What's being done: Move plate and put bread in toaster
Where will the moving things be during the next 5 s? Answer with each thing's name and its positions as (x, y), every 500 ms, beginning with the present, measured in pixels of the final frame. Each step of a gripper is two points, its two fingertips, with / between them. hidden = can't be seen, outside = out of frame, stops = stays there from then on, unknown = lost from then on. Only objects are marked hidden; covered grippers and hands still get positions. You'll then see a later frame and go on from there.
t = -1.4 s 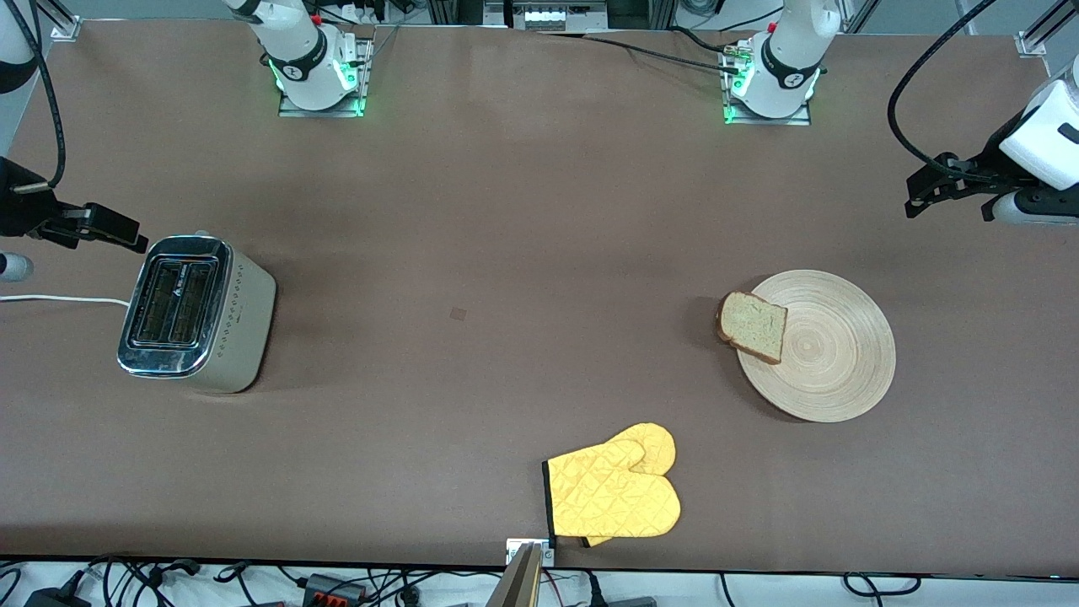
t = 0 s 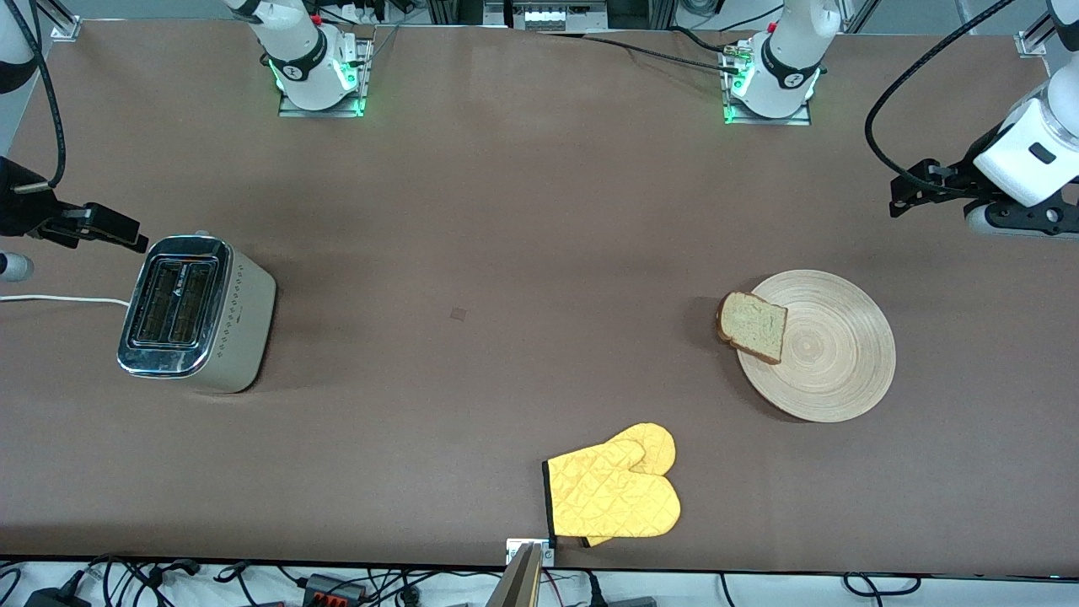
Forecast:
round wooden plate: (814, 346) (814, 346) (814, 346) (814, 346) (814, 346) (814, 346) (810, 340) (779, 318) (674, 330) (572, 337) (510, 333)
slice of bread: (752, 325) (752, 325) (752, 325) (752, 325) (752, 325) (752, 325) (744, 322) (718, 294) (614, 305) (511, 324) (449, 328)
robot's left gripper: (894, 211)/(962, 216) (885, 223)/(940, 226) (918, 262)/(963, 267) (921, 326)/(946, 334) (883, 345)/(900, 355) (878, 349)/(887, 357) (871, 339)/(872, 341) (841, 322)/(841, 324) (734, 336)/(735, 337) (634, 335)/(635, 336) (561, 316)/(563, 317)

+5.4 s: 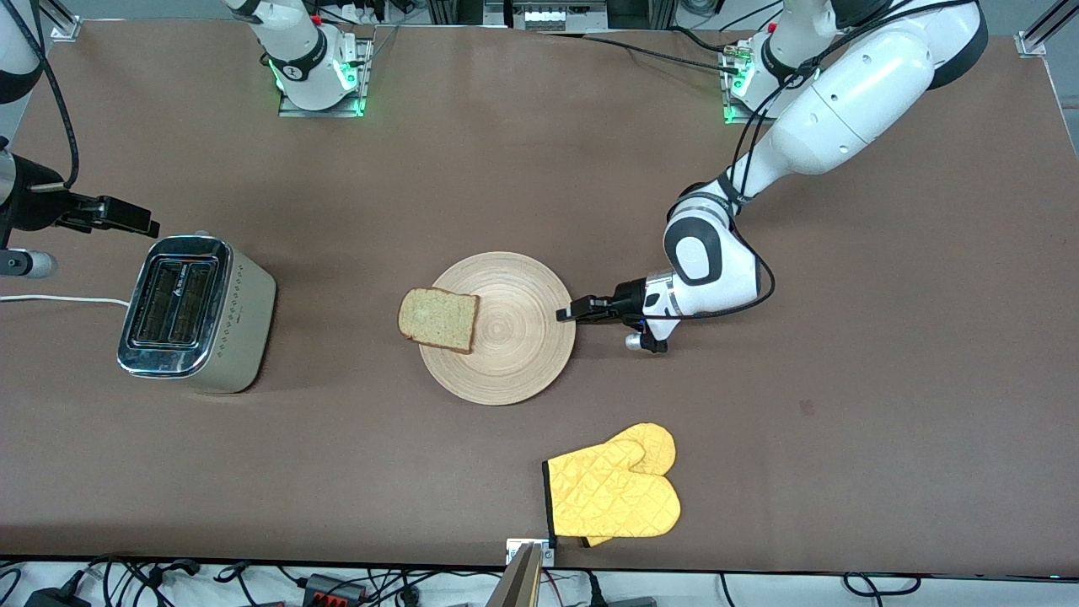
slice of bread: (438, 319) (442, 317) (442, 317) (442, 317) (442, 317) (442, 317) (442, 317) (442, 317) (441, 319) (440, 320) (391, 303)
robot's left gripper: (557, 316)/(565, 318) (589, 331)/(609, 341) (677, 318)/(693, 345) (775, 296)/(793, 331) (812, 262)/(861, 294) (886, 245)/(955, 254) (906, 241)/(976, 245) (905, 236)/(974, 240) stops
robot's right gripper: (94, 227)/(154, 231) (140, 238)/(198, 238) (228, 264)/(273, 262) (304, 298)/(341, 301) (359, 308)/(392, 315) (376, 315)/(405, 324) (393, 319)/(419, 327) (400, 319)/(421, 327) (407, 322)/(420, 326) (413, 325)/(416, 326) (391, 330)/(394, 331)

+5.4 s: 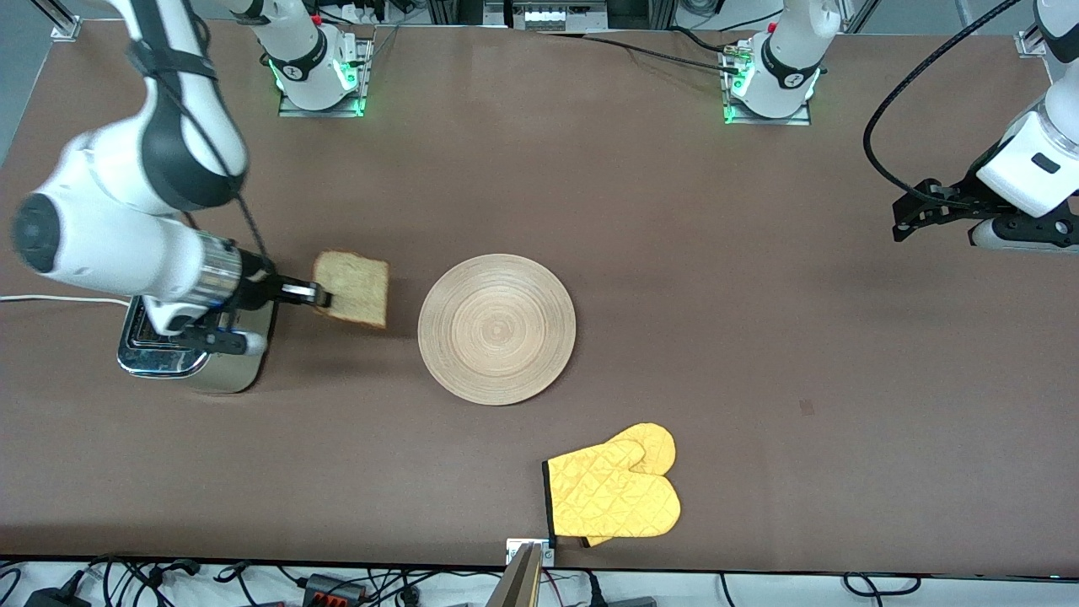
slice of bread: (351, 288) (231, 255) (146, 253) (123, 285) (133, 301) (150, 304) (163, 304) (169, 292) (172, 282) (171, 291) (168, 303)
robot's right gripper: (321, 300)/(326, 300) (192, 267)/(198, 268) (114, 263)/(121, 264) (92, 299)/(100, 299) (113, 319)/(120, 319) (130, 321)/(137, 322) (147, 324)/(154, 324) (143, 313)/(149, 314) (151, 297)/(158, 298) (151, 312)/(157, 313) (147, 325)/(153, 326)

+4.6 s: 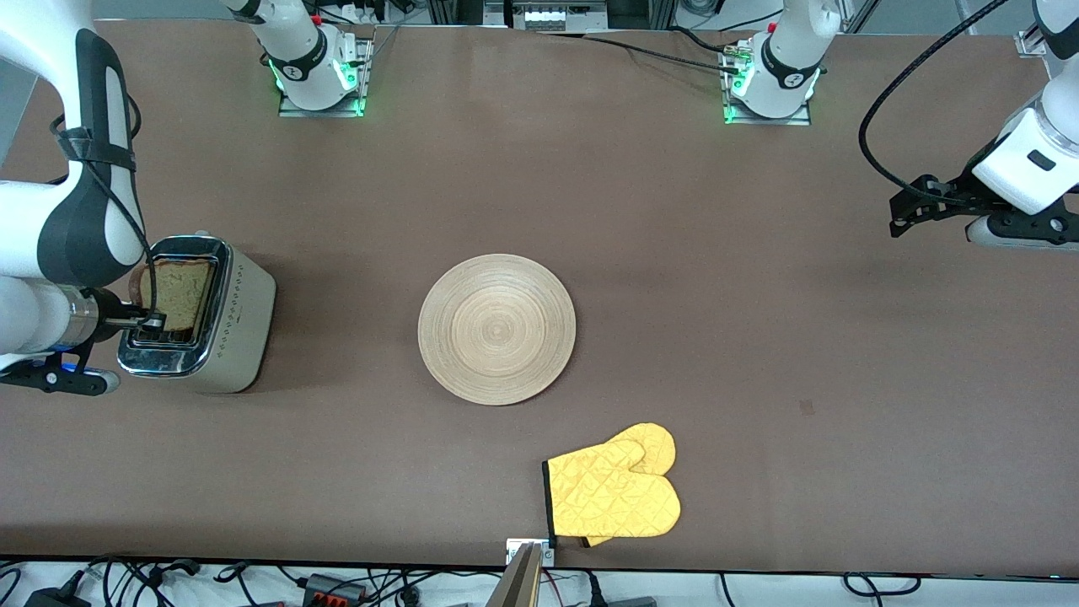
robot's right gripper: (148, 314)/(155, 315) (147, 328)/(153, 329) (141, 330)/(161, 333) (139, 321)/(193, 327) (121, 280)/(177, 284) (133, 287)/(197, 286) (127, 287)/(191, 286) (109, 276)/(174, 277) (88, 242)/(152, 244) (93, 222)/(156, 227) (110, 233)/(173, 237)

